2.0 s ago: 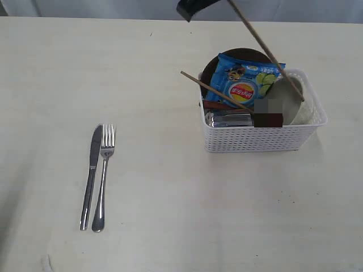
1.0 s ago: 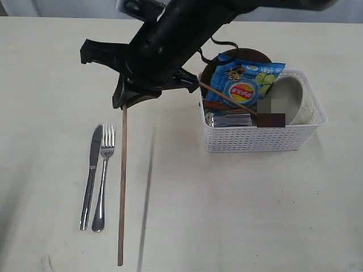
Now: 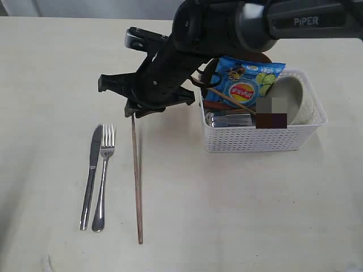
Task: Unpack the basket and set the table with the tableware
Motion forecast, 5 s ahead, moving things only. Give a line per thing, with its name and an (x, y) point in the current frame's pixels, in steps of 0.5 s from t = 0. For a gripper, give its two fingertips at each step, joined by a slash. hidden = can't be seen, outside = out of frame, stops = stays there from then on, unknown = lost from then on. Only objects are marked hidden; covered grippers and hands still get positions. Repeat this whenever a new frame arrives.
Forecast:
light wooden chopstick: (225, 96) (225, 96) (225, 96) (223, 94) (217, 86) (211, 79) (183, 127) (153, 182) (145, 176) (150, 174) (146, 177)
robot's right gripper: (128, 113)/(136, 114) (128, 93)/(147, 92) (185, 79)/(198, 65) (188, 78)/(195, 70) (190, 42)/(192, 39) outside (141, 59)/(145, 59) (126, 111)/(129, 111) (124, 113)/(127, 113) (128, 119)/(133, 118) (126, 100)/(144, 96)

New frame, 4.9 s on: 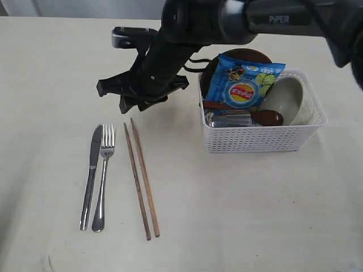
blue chip bag: (243, 84) (243, 84) (243, 84) (243, 84) (243, 84) (243, 84) (240, 86) (239, 88) (239, 88) (238, 91) (240, 65)
robot's right gripper: (121, 110)/(140, 108) (206, 86)/(222, 73) (232, 102)/(245, 92) (220, 114)/(235, 101) (221, 121)/(236, 107) (261, 72)/(281, 61) (248, 82)/(262, 70) (248, 77)/(259, 62) (242, 82)/(252, 60) (242, 87)/(246, 75) (249, 69)/(249, 69)

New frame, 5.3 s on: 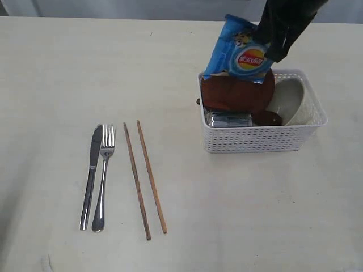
blue chip bag: (241, 50) (161, 49) (100, 52) (121, 66) (141, 81) stops
steel cup: (229, 123) (229, 123) (229, 123) (229, 123) (229, 123) (229, 123) (229, 123) (230, 123) (231, 124) (245, 114) (253, 102)
red-brown wooden spoon: (243, 112) (243, 112) (243, 112) (243, 112) (243, 112) (243, 112) (243, 112) (244, 112) (247, 111) (255, 100) (261, 94)
brown round plate: (238, 83) (238, 83) (238, 83) (238, 83) (238, 83) (238, 83) (238, 83) (239, 83) (241, 86) (240, 88) (240, 93)
robot's right gripper: (259, 41)/(259, 40) (172, 16)/(172, 15) (117, 55)/(123, 55) (175, 46)/(193, 41) (258, 105)/(266, 90) (247, 119)/(255, 104) (236, 125)/(255, 113) (233, 109)/(255, 110) (228, 118)/(250, 121) (237, 120)/(240, 120) (253, 95)/(255, 95)

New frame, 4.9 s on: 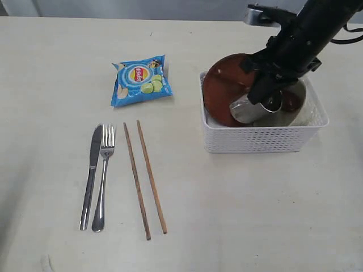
steel cup: (255, 106) (246, 86) (228, 76) (203, 74) (179, 71) (172, 95) (175, 129) (168, 132) (159, 136) stops
red-brown wooden spoon: (261, 91) (259, 109) (258, 118) (258, 119) stops
brown round plate: (239, 91) (241, 102) (241, 106) stops
robot's right gripper: (252, 101)/(254, 100) (245, 82)/(247, 82) (229, 54)/(230, 54) (154, 58)/(156, 57) (113, 92)/(115, 91) (157, 112)/(159, 110) (171, 137)/(172, 135) (167, 149)/(173, 128) (175, 112)/(191, 93) (166, 116)/(186, 109) (164, 122)/(183, 114)

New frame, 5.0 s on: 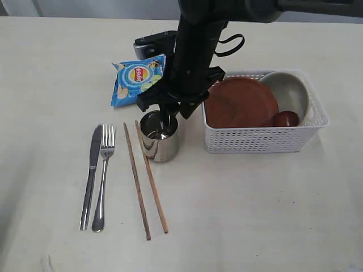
steel cup: (159, 136) (142, 112) (90, 77) (95, 88) (100, 86) stops
red-brown wooden spoon: (258, 121) (258, 121) (258, 121) hidden hidden hidden (258, 121) (258, 121) hidden (256, 120) (255, 112)
robot's right gripper: (164, 122)/(183, 114) (165, 104)/(167, 103) (98, 70)/(100, 69) (109, 79)/(112, 78) (93, 76)/(114, 68) (98, 41)/(118, 37) (218, 60)/(237, 53) (261, 102)/(266, 87) (283, 120)/(281, 104) (275, 133)/(270, 111) (269, 122)/(269, 117)

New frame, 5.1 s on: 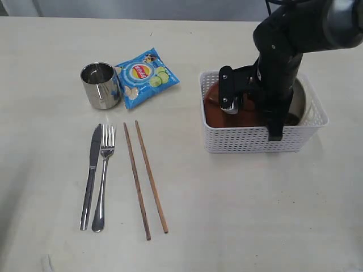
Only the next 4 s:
red-brown wooden spoon: (255, 110) (250, 80) (230, 53) (173, 113) (139, 165) (138, 188) stops
brown round plate: (239, 107) (238, 105) (239, 105) (239, 105) (240, 105) (242, 105) (243, 101) (246, 93) (249, 84)
pale ceramic bowl: (284, 100) (284, 100) (284, 100) (284, 100) (285, 100) (286, 99) (286, 95) (287, 85) (287, 75)
white plastic basket: (263, 112) (263, 111) (263, 111) (263, 111) (263, 111) (264, 111) (264, 108) (264, 99) (265, 91)
robot's right gripper: (270, 121)/(269, 117) (266, 92)/(266, 87) (228, 62)/(232, 58) (139, 155)/(144, 153) (137, 177)/(149, 172) (170, 126)/(190, 114) (296, 71)/(323, 62) (296, 97)/(320, 88) (309, 68)/(312, 66)

